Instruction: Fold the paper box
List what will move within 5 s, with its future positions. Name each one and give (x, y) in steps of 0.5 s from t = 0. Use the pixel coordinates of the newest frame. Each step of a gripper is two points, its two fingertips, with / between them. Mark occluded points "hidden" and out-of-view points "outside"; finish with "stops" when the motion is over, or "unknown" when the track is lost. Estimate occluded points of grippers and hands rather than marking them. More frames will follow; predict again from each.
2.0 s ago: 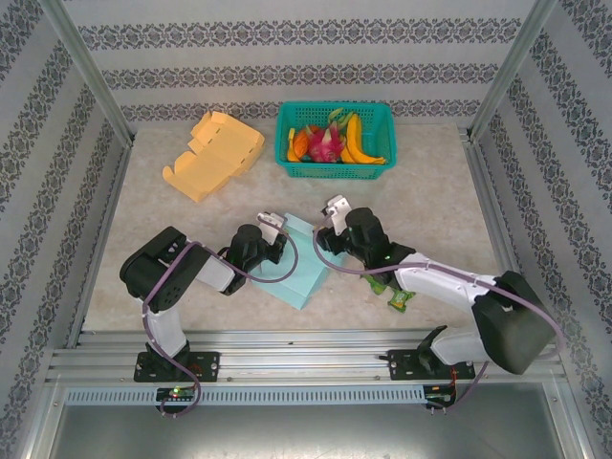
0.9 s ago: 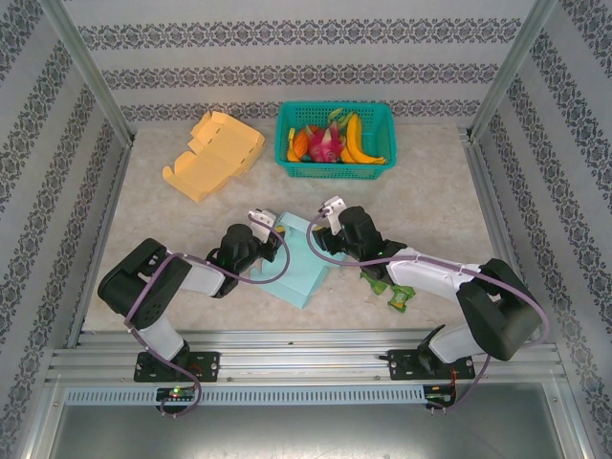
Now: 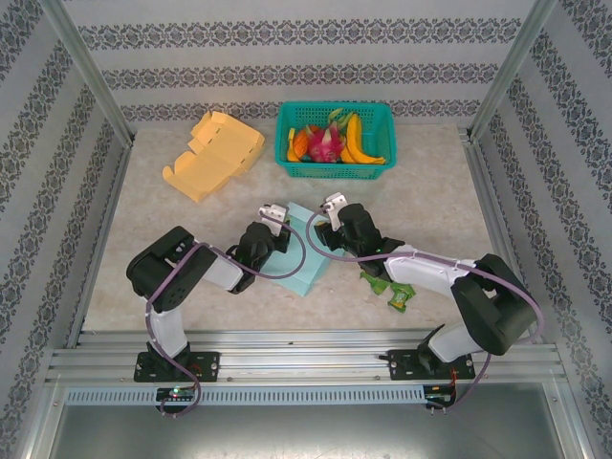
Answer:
light blue paper box: (298, 249) (297, 245) (300, 245) (303, 247) (306, 250) (306, 250) (304, 251) (308, 250) stops
robot's left gripper: (284, 217)/(284, 217) (283, 215)/(283, 215) (280, 219)/(280, 219) (278, 223)/(278, 223) (278, 226)/(278, 226) stops
robot's right gripper: (320, 225)/(333, 218) (320, 224)/(333, 217) (327, 222)/(343, 217) (319, 218)/(337, 217) (321, 217)/(338, 217) (315, 217)/(332, 218) (316, 224)/(333, 224) (317, 239)/(335, 237) (338, 233)/(355, 235) (324, 234)/(339, 234) (312, 237)/(327, 235)

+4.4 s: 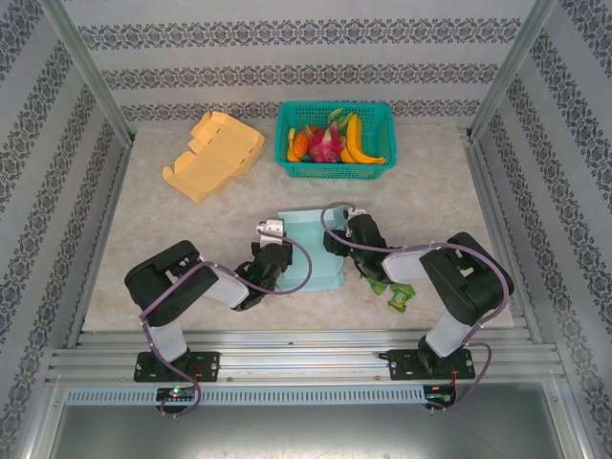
robot's right gripper: (328, 235)/(343, 235) (313, 238)/(327, 235) (313, 235)/(328, 234) (316, 235)/(331, 234) (329, 234)/(344, 234) (341, 229)/(354, 231) (347, 223)/(359, 227) (356, 218)/(367, 223) (341, 218)/(354, 221) (337, 217)/(350, 219) (360, 228)/(375, 230)

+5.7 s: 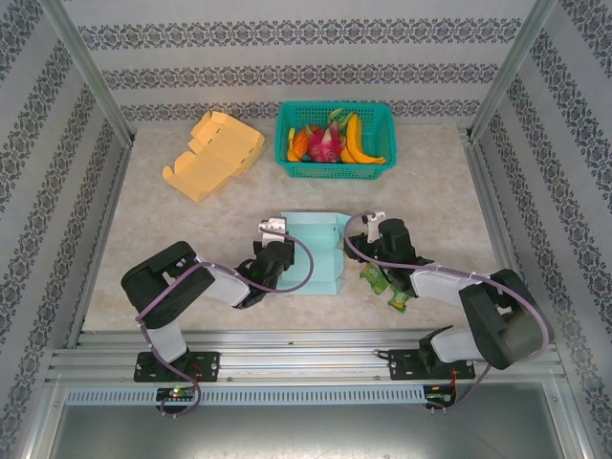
light blue paper box: (312, 251) (312, 251) (310, 251) (303, 251) (296, 251) (291, 255) (291, 259) (289, 259) (285, 260) (286, 260) (291, 258)
robot's left gripper: (281, 231)/(282, 231) (282, 231)/(282, 231) (282, 231)/(282, 231) (281, 231)/(282, 231) (277, 229)/(277, 229) (265, 229)/(265, 229) (264, 227)/(264, 227) (264, 230)/(264, 230) (260, 232)/(260, 232) (256, 236)/(257, 236) (257, 238)/(257, 238)
robot's right gripper: (347, 238)/(362, 235) (344, 234)/(355, 232) (338, 235)/(348, 232) (328, 241)/(337, 237) (352, 237)/(367, 232) (342, 245)/(356, 237) (331, 251)/(342, 240) (324, 251)/(335, 240) (314, 244)/(322, 237) (309, 236)/(315, 232) (313, 229)/(315, 228)

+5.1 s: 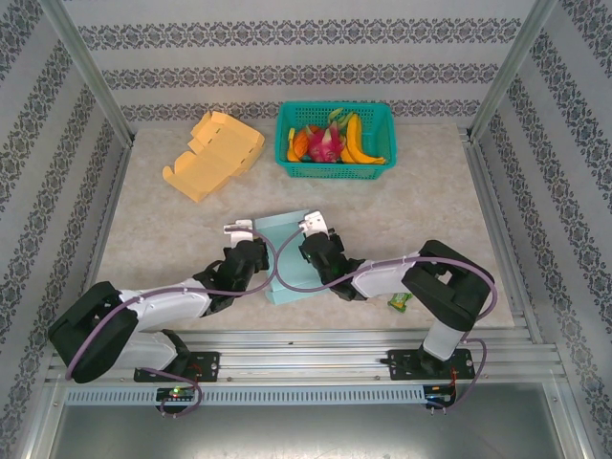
light blue paper box: (292, 257) (292, 259) (297, 258) (299, 257) (296, 259) (297, 260) (303, 256) stops
robot's right gripper: (314, 228)/(317, 227) (314, 230)/(322, 226) (315, 233)/(319, 232) (322, 233)/(334, 230) (313, 238)/(329, 232) (311, 235)/(323, 229) (323, 225)/(329, 223) (317, 231)/(326, 228) (318, 233)/(326, 230) (325, 224)/(331, 222) (319, 229)/(328, 227)

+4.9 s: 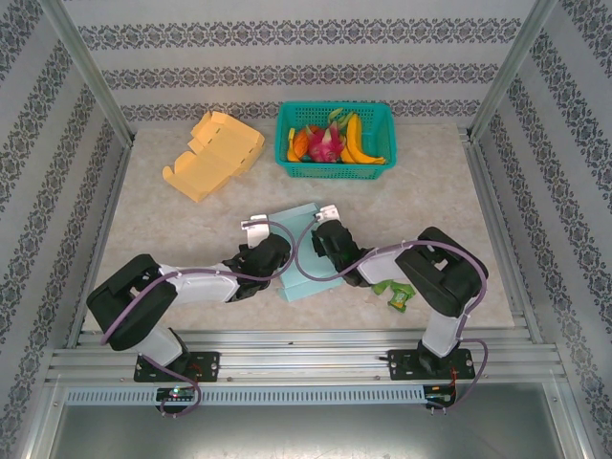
light blue paper box: (305, 251) (303, 251) (303, 251) (303, 251) (303, 250) (306, 248) (301, 251) (292, 260) (282, 269) stops
robot's left gripper: (264, 235)/(265, 235) (263, 235)/(263, 235) (264, 235)/(264, 235) (263, 235)/(264, 235) (263, 235)/(264, 235) (266, 233)/(266, 233) (263, 234)/(263, 234) (266, 229)/(266, 229) (287, 218)/(287, 218) (297, 229)/(297, 229) (295, 253)/(295, 253)
robot's right gripper: (320, 229)/(329, 226) (316, 229)/(328, 225) (319, 229)/(328, 226) (314, 228)/(327, 224) (312, 216)/(322, 212) (317, 211)/(323, 208) (317, 225)/(332, 220) (341, 224)/(360, 220) (379, 222)/(403, 218) (390, 234)/(414, 232) (391, 233)/(416, 232)

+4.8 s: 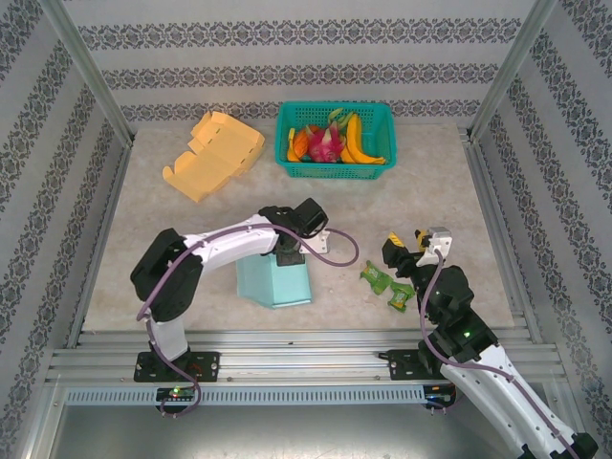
light blue paper box: (274, 273) (285, 268) (290, 266) (293, 265) (295, 268) (295, 268) (295, 268) (295, 268) (295, 268) (293, 258) (289, 242)
robot's left gripper: (291, 250)/(291, 250) (297, 250)/(297, 251) (301, 246)/(301, 248) (304, 243)/(304, 249) (308, 239)/(309, 249) (312, 209)/(318, 223) (253, 201)/(280, 211) (249, 238)/(275, 243) (262, 246)/(277, 249) (276, 236)/(276, 236) (288, 219)/(288, 220)
robot's right gripper: (391, 234)/(415, 232) (391, 233)/(415, 232) (391, 233)/(415, 232) (391, 234)/(415, 232) (390, 234)/(414, 233) (384, 236)/(409, 234) (357, 244)/(379, 235) (347, 252)/(368, 240) (343, 256)/(363, 242) (341, 256)/(362, 241) (336, 233)/(354, 216)

